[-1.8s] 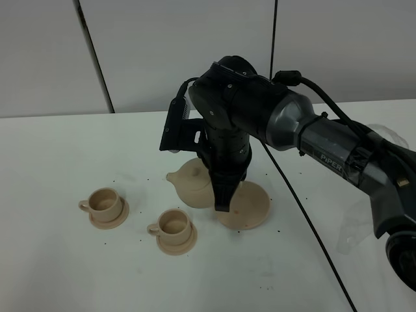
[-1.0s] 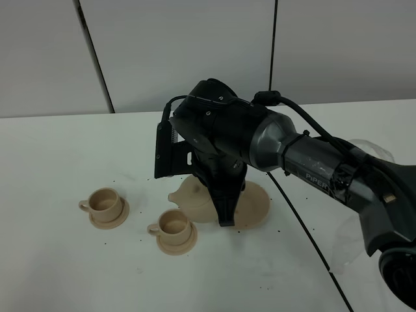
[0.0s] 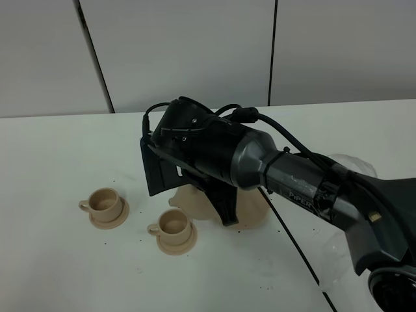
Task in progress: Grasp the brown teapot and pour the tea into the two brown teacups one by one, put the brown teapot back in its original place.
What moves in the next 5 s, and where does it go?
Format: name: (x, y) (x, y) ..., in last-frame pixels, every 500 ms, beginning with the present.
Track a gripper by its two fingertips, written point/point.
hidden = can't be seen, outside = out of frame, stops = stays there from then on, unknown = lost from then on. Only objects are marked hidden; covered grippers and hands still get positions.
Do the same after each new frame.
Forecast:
black robot gripper: (226, 196)/(224, 190) (225, 195)/(222, 189) (223, 195)/(220, 190) (223, 195)/(220, 190) (224, 195)/(220, 191) (224, 196)/(220, 191) (223, 193)/(219, 189) (222, 192)/(218, 187) (221, 190)/(217, 185) (218, 186)/(214, 182) (216, 184)/(212, 180)

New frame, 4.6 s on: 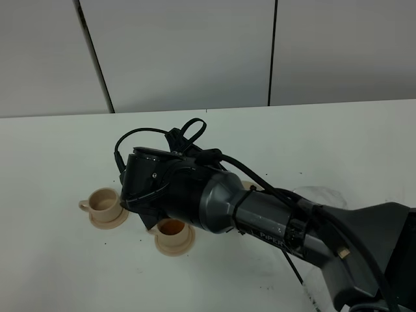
black robot gripper: (217, 185)/(213, 181) (216, 184)/(212, 179) (215, 183)/(211, 178) (213, 181)/(209, 177) (211, 180)/(207, 175) (209, 179)/(205, 174) stops

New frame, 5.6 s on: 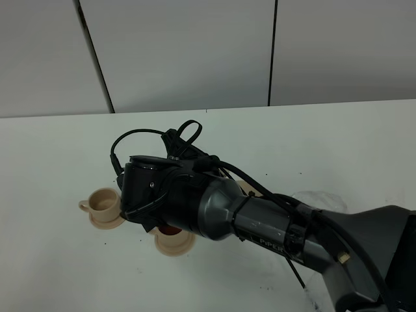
brown teapot: (188, 196) (190, 200) (192, 202) (188, 199) (184, 200) (177, 199) (168, 196) (161, 194) (160, 195) (159, 193) (150, 179)
black robot gripper: (213, 180)/(209, 175) (216, 187)/(212, 182) (219, 192)/(216, 187) (216, 192)/(213, 187) (213, 197)/(210, 192) (207, 198)/(205, 193) (199, 197)/(198, 192) (193, 197)/(193, 191) (192, 198)/(192, 192) (192, 195)/(192, 189) (182, 182)/(182, 176)

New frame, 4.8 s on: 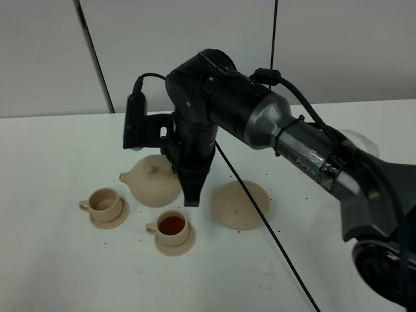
brown teapot: (153, 181) (144, 175) (133, 173) (127, 171) (126, 165) (125, 162) (124, 162) (124, 162) (124, 166) (122, 164) (120, 163)
black robot gripper: (185, 183)/(185, 177) (175, 178)/(175, 172) (164, 177)/(164, 171) (159, 175)/(159, 169) (157, 169)/(156, 164) (156, 166)/(154, 160) (155, 165)/(153, 160) (154, 164)/(152, 159) (152, 165)/(150, 160) (150, 161)/(146, 156) (146, 157)/(142, 152)

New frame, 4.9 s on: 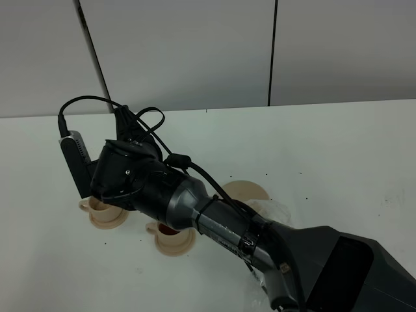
brown teapot: (120, 163) (118, 161) (116, 164) (117, 168) (117, 170) (114, 169) (115, 167) (117, 166) stops
black robot gripper: (146, 157)/(143, 153) (143, 154)/(139, 149) (139, 154)/(135, 150) (138, 157)/(135, 153) (138, 159)/(135, 155) (135, 157)/(131, 153) (136, 155)/(132, 151) (138, 153)/(133, 149) (137, 151)/(132, 147) stops

